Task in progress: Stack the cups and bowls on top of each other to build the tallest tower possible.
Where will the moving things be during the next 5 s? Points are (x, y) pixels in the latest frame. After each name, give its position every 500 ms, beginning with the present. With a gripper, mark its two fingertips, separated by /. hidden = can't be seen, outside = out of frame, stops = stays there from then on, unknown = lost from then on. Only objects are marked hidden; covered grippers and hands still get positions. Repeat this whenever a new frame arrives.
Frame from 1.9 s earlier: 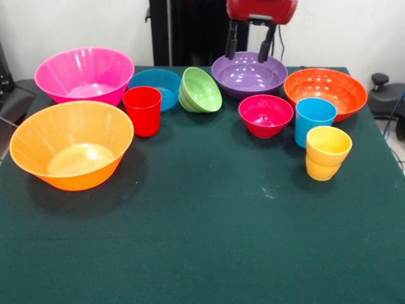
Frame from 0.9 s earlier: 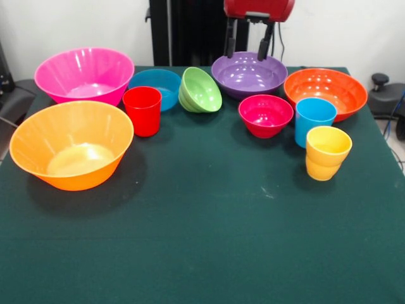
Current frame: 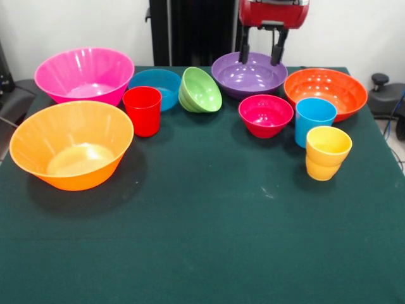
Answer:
gripper: (274, 64)/(250, 63) (275, 75)/(253, 74) (278, 82)/(256, 81) (278, 81)/(256, 81) (277, 81)/(254, 81) (276, 83)/(254, 83) (267, 86)/(245, 86) (263, 87)/(241, 86) (263, 87)/(241, 86) (263, 87)/(242, 87) (269, 90)/(248, 90)

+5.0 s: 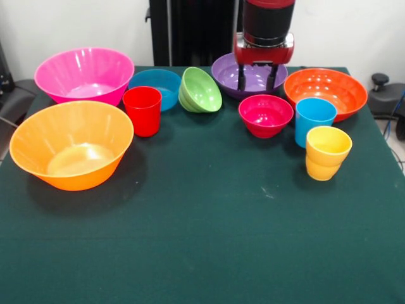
gripper: (269, 90)/(248, 90) (272, 94)/(252, 95) (274, 98)/(254, 99) (273, 99)/(253, 100) (268, 100)/(247, 100) (268, 100)/(247, 100) (267, 100)/(247, 100) (261, 101)/(241, 101) (260, 101)/(240, 101) (262, 103)/(242, 103) (263, 106)/(244, 106)

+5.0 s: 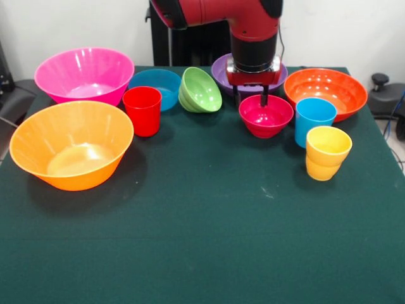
gripper: (263, 106)/(244, 106) (263, 106)/(244, 107) (261, 108)/(241, 108) (261, 108)/(241, 109) (263, 112)/(244, 113) (264, 115)/(245, 116) (264, 116)/(245, 117) (265, 119)/(246, 120) stops

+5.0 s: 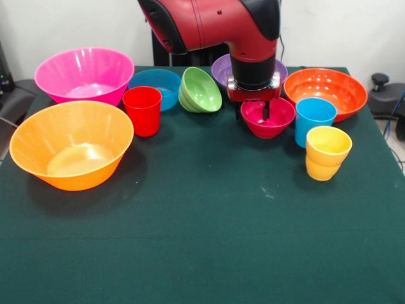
small dark pink bowl: (268, 117) (270, 117) (273, 116) (274, 116) (274, 116) (268, 118) (265, 121) (263, 119) (264, 119) (263, 122) (257, 123)
gripper: (265, 119)/(246, 120) (266, 119)/(247, 120) (254, 119)/(254, 119) (254, 119)/(254, 119) (254, 119)/(254, 119) (249, 122)/(249, 122) (245, 121)/(245, 121) (243, 119)/(243, 119) (243, 119)/(243, 119) (243, 121)/(243, 121) (235, 123)/(235, 123)

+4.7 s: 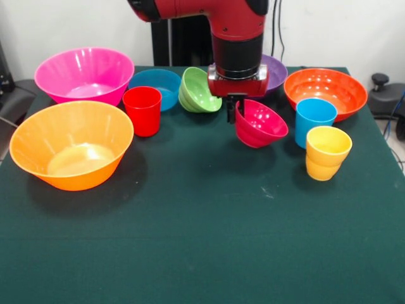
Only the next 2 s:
small dark pink bowl: (260, 123) (255, 122) (258, 118) (260, 115) (261, 113)
gripper: (239, 123)/(239, 123) (234, 122)/(234, 122) (236, 119)/(236, 119) (238, 114)/(238, 114) (240, 113)/(240, 113)

